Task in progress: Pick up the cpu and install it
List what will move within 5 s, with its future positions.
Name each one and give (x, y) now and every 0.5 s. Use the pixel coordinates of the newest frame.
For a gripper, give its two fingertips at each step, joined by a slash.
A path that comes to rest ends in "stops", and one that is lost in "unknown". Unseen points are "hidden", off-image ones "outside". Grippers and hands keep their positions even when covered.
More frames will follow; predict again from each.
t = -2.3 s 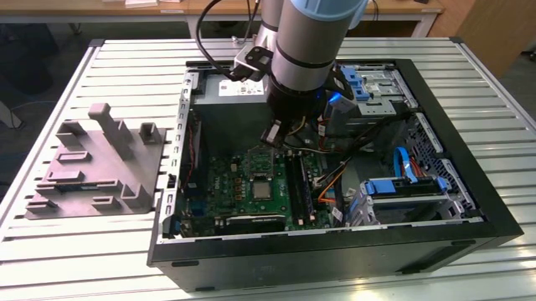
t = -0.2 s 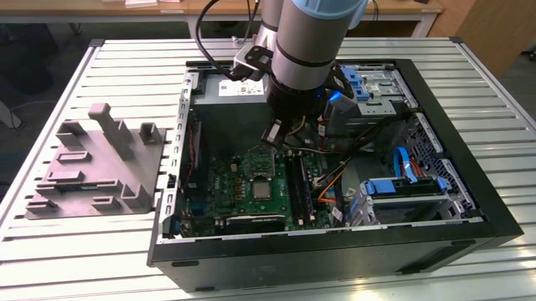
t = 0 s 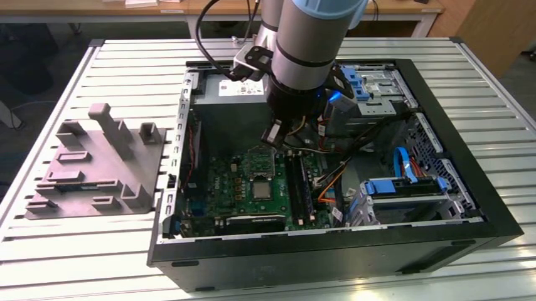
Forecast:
metal CPU socket load plate: (260, 162) (260, 162) (260, 162) (260, 163) (260, 164) (260, 165) (260, 166) (260, 167) (260, 169) (261, 173) (261, 186)
gripper: (278, 145)/(278, 146) (278, 147)/(278, 147) (278, 148)/(278, 148) (278, 150)/(278, 150) (278, 152)/(278, 152) (278, 154)/(278, 154) (278, 155)/(278, 155) (278, 157)/(278, 157) (278, 159)/(278, 159) (277, 161)/(277, 161) (277, 163)/(277, 164)

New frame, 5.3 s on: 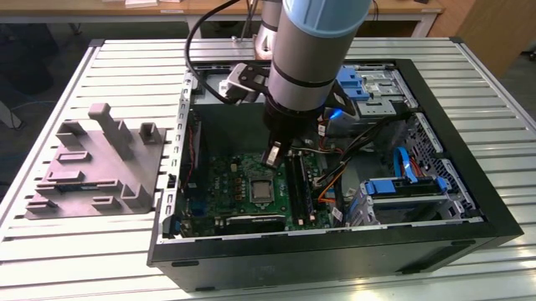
gripper: (277, 166)/(277, 166) (276, 169)/(276, 170) (276, 170)/(276, 170) (276, 170)/(276, 170) (276, 169)/(276, 170) (278, 167)/(278, 167) (283, 165)/(283, 166) (287, 163)/(287, 163) (288, 159)/(288, 159) stops

